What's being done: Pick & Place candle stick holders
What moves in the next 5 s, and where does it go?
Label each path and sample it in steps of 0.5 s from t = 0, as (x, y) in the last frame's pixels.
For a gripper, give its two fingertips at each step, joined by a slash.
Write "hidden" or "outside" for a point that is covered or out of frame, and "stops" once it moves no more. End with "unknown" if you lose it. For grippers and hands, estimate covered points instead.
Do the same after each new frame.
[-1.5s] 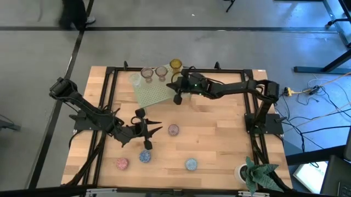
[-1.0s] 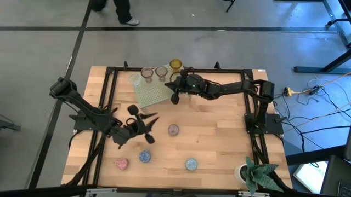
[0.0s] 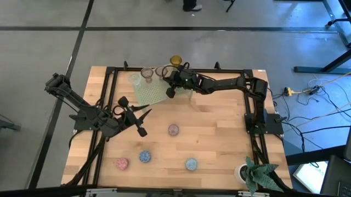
robot's left gripper: (150, 105)/(152, 108) (150, 105)/(152, 108) (150, 106)/(152, 109) (150, 106)/(152, 109) (150, 106)/(152, 109) (151, 107)/(153, 110) (153, 114)/(155, 118) (158, 118)/(159, 122) (161, 119)/(162, 126) (163, 129)/(163, 136) (156, 142)/(157, 150)
robot's right gripper: (163, 79)/(163, 79) (165, 76)/(165, 76) (162, 79)/(162, 79) (162, 76)/(162, 76) (162, 75)/(162, 75) (160, 84)/(160, 84) (180, 92)/(180, 92) (199, 102)/(199, 101) (196, 109)/(196, 105) (193, 116)/(192, 106) (193, 116)/(191, 105)

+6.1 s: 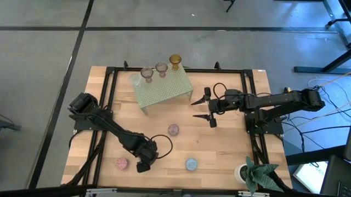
robot's left gripper: (143, 150)/(145, 162) (143, 151)/(145, 162) (145, 150)/(147, 162) (145, 151)/(147, 163) (146, 153)/(148, 165) (147, 156)/(148, 168) (145, 158)/(146, 169) (152, 147)/(152, 158) (152, 120)/(151, 132) (151, 100)/(152, 112) (152, 96)/(152, 108)

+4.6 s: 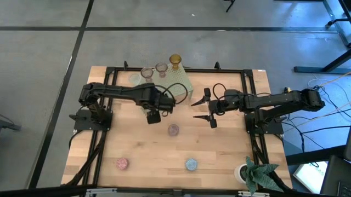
robot's left gripper: (151, 98)/(153, 110) (151, 96)/(151, 107) (146, 94)/(146, 105) (145, 93)/(145, 104) (144, 92)/(145, 103) (145, 91)/(146, 102) (144, 90)/(146, 102) (145, 91)/(146, 103) (149, 91)/(150, 104) (148, 114)/(150, 128) (143, 128)/(145, 142)

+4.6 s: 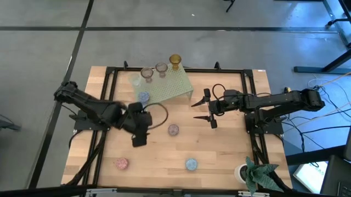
robot's left gripper: (148, 118)/(149, 132) (141, 129)/(144, 143) (141, 130)/(144, 143) (141, 130)/(144, 143) (141, 130)/(144, 143) (141, 129)/(144, 143) (128, 146)/(133, 158) (115, 158)/(122, 169) (117, 152)/(119, 165) (120, 152)/(123, 164) (120, 155)/(124, 167)
robot's right gripper: (193, 117)/(191, 106) (192, 124)/(188, 114) (181, 131)/(178, 122) (175, 133)/(172, 124) (175, 133)/(172, 125) (175, 135)/(173, 127) (173, 134)/(170, 126) stops

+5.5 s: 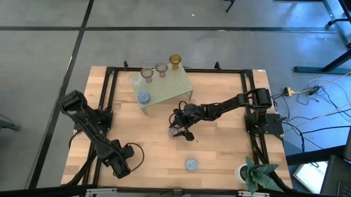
pink round candle holder: hidden hidden hidden hidden hidden (160, 101) (158, 92) (157, 91) hidden hidden hidden
robot's left gripper: (120, 155)/(124, 167) (120, 156)/(124, 167) (121, 156)/(125, 166) (146, 145)/(148, 156) (164, 112)/(164, 123) (158, 94)/(158, 105) (156, 87)/(158, 98) stops
robot's right gripper: (173, 136)/(169, 128) (173, 136)/(170, 128) (181, 135)/(177, 127) (199, 125)/(196, 115) (203, 125)/(199, 115) stops

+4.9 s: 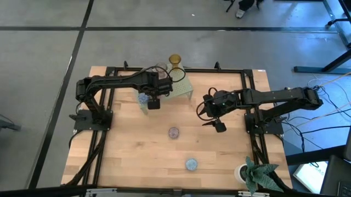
robot's right gripper: (202, 125)/(199, 115) (202, 125)/(199, 115) (202, 125)/(199, 115) (202, 125)/(198, 115) (184, 125)/(181, 115) (175, 107)/(176, 99) (168, 96)/(168, 96) (161, 95)/(161, 95) stops

